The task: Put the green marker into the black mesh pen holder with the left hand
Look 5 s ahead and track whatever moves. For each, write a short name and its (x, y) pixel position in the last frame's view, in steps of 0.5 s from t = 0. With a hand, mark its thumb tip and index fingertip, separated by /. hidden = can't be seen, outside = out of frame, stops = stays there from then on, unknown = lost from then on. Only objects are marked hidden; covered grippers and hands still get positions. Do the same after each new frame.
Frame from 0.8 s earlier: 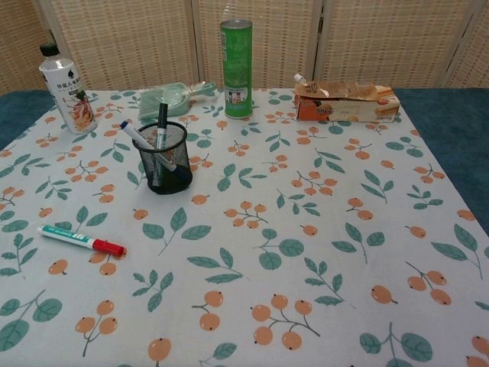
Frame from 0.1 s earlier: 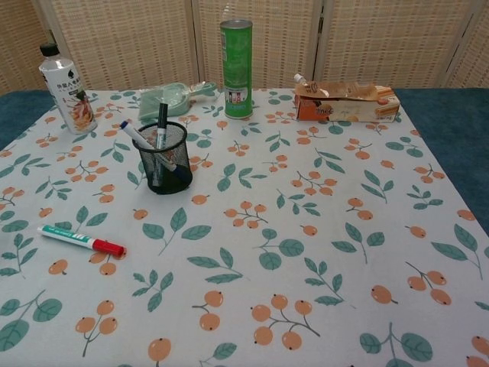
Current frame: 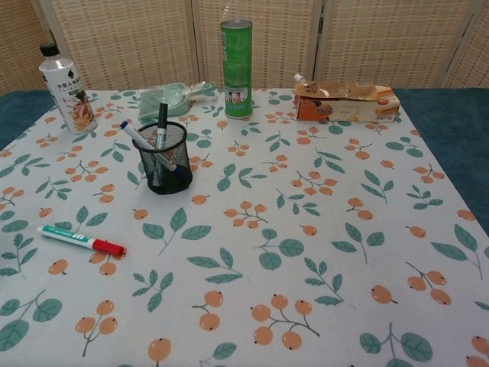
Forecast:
green marker with red cap: (82, 240) (82, 240) (82, 240) (82, 240) (82, 240) (87, 237) (81, 233) (77, 211) (71, 143) (44, 96) (27, 82)
left robot hand: outside outside (64, 253)/(111, 218) (73, 253)/(120, 230) (96, 256)/(116, 236) (108, 250)/(119, 237) (90, 246)/(111, 233) (69, 210)/(84, 195) (53, 124)/(57, 108) (27, 70)/(27, 52) (7, 57)/(6, 35)

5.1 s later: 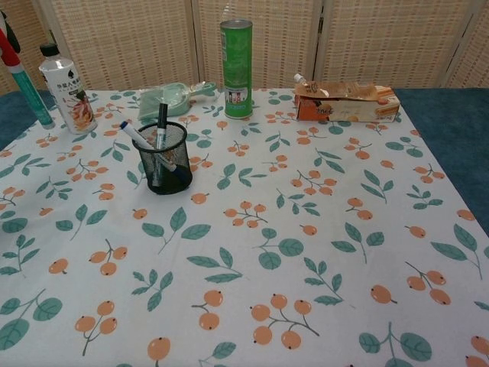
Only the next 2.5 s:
green marker with red cap: (24, 80) (55, 51) (136, 67) (165, 89) (164, 123) (165, 147)
left robot hand: (4, 57)/(2, 34) (38, 24)/(39, 5) (126, 42)/(128, 20) (157, 66)/(159, 45) (146, 82)/(158, 65) (119, 86)/(147, 42)

